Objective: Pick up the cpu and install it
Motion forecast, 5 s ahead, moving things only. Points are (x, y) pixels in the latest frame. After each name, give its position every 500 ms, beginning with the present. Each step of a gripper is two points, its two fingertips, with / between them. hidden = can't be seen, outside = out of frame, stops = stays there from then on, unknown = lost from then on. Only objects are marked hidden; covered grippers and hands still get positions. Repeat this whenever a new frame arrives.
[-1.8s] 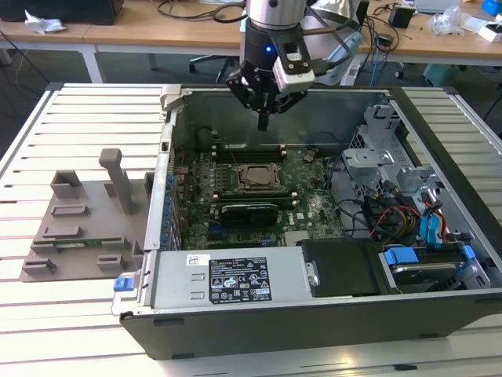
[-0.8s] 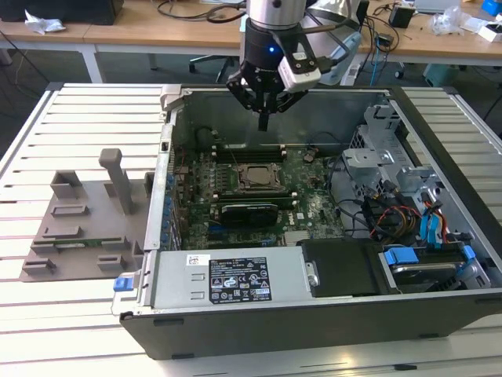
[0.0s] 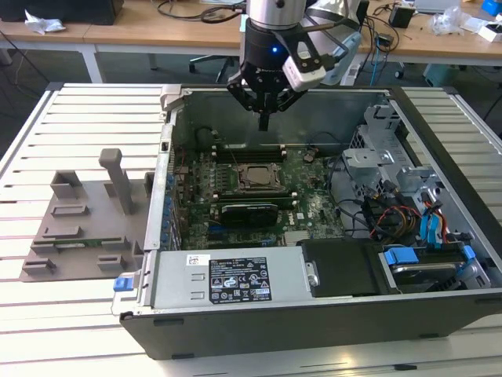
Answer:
gripper: (261, 134)/(261, 134) (261, 134)/(261, 134) (262, 134)/(261, 134) (262, 134)/(261, 134) (260, 134)/(259, 134) (254, 134)/(254, 134) (248, 134)/(248, 134) (243, 135)/(243, 135) (239, 135)/(238, 135) (234, 136)/(233, 136) (229, 137)/(229, 137)

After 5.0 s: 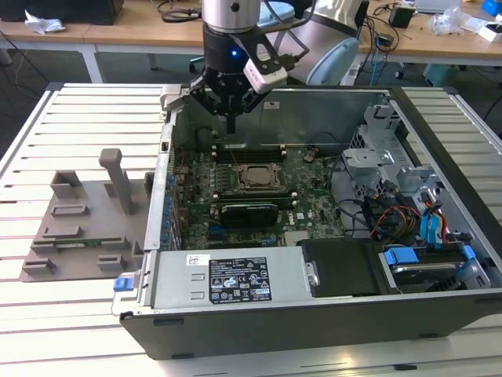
metal CPU socket lever: (234, 158) (234, 158) (234, 158) (234, 158) (234, 158) (235, 157) (237, 156) (239, 156) (244, 156) (250, 157) (253, 157)
gripper: (229, 137)/(229, 137) (225, 141)/(225, 141) (222, 142)/(222, 142) (219, 145)/(219, 145) (220, 147)/(220, 147) (223, 147)/(223, 147) (229, 147)/(229, 147) (234, 146)/(234, 147) (240, 146)/(239, 146) (244, 146)/(244, 146) (249, 146)/(249, 146)

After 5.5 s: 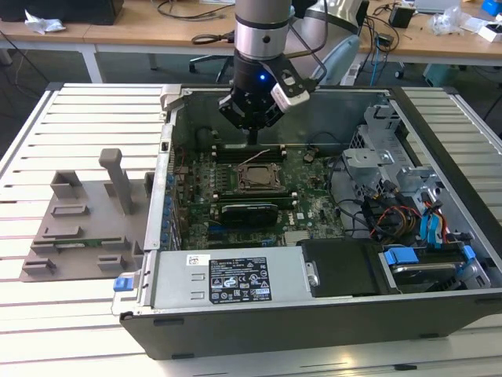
gripper: (250, 146)/(250, 146) (250, 147)/(250, 147) (247, 150)/(247, 150) (246, 157)/(246, 157) (246, 159)/(245, 159) (246, 160)/(245, 160) (247, 161)/(247, 161) (249, 161)/(249, 161) (251, 162)/(251, 162) (253, 162)/(253, 162) (256, 163)/(255, 163)

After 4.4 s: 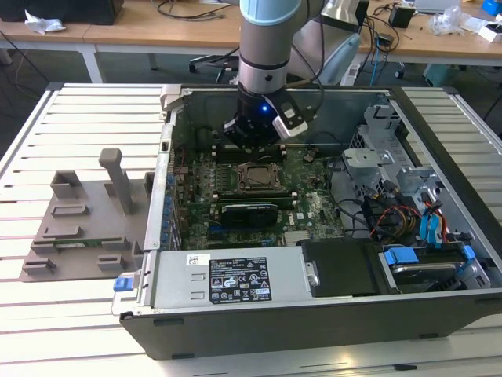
gripper: (252, 162)/(252, 162) (255, 163)/(255, 163) (258, 163)/(258, 163) (261, 164)/(261, 164) (263, 165)/(263, 165) (264, 166)/(263, 166) (264, 165)/(264, 165) (264, 168)/(264, 168) stops

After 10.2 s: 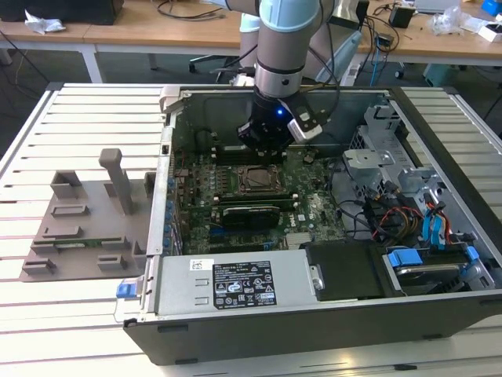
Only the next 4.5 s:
gripper: (265, 165)/(264, 165) (265, 166)/(265, 166) (266, 174)/(266, 174) (267, 177)/(267, 177) (267, 174)/(267, 174) (268, 170)/(268, 170) (269, 165)/(268, 165) stops

